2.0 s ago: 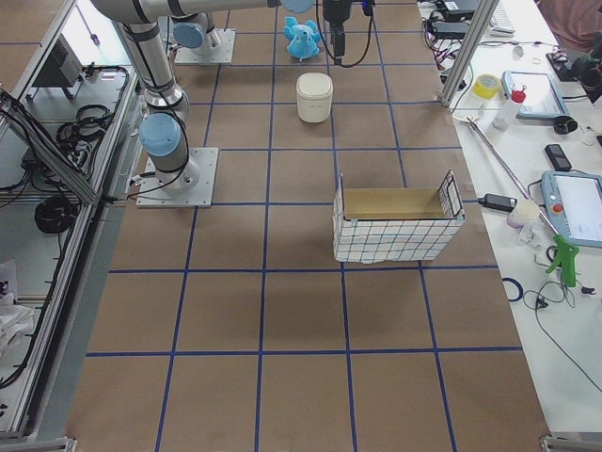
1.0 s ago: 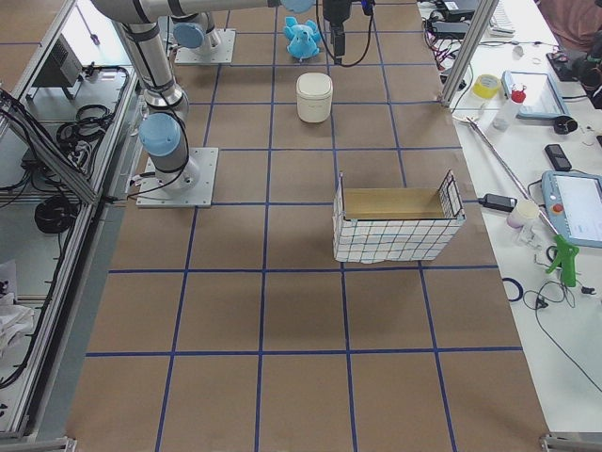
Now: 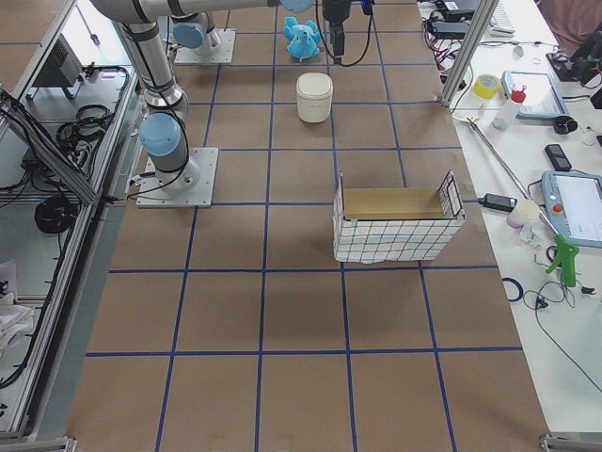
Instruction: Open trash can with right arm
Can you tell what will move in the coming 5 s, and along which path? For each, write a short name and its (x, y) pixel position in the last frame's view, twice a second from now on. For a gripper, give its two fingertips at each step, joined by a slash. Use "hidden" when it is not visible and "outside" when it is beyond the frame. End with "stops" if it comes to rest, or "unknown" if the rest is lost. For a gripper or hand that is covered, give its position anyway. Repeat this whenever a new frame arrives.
black robot gripper: (338, 64)/(338, 62) (338, 64)/(338, 62) (338, 64)/(338, 62) (337, 64)/(337, 63) (334, 64)/(334, 62) (324, 59)/(324, 57) (317, 61)/(317, 59) (313, 70)/(313, 68) (309, 79)/(309, 77) (309, 85)/(309, 83) (309, 92)/(309, 90)

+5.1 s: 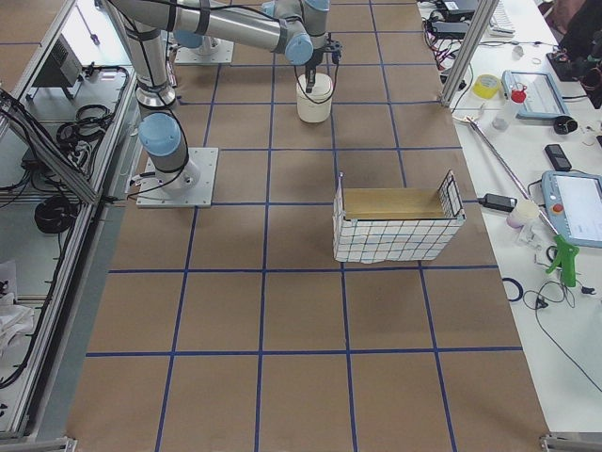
black robot gripper: (309, 92)/(309, 90) (308, 93)/(308, 91) (308, 93)/(308, 91) (310, 90)/(310, 88) (316, 82)/(316, 80) (322, 75)/(322, 73) (329, 69)/(329, 67) (342, 68)/(342, 66) stops

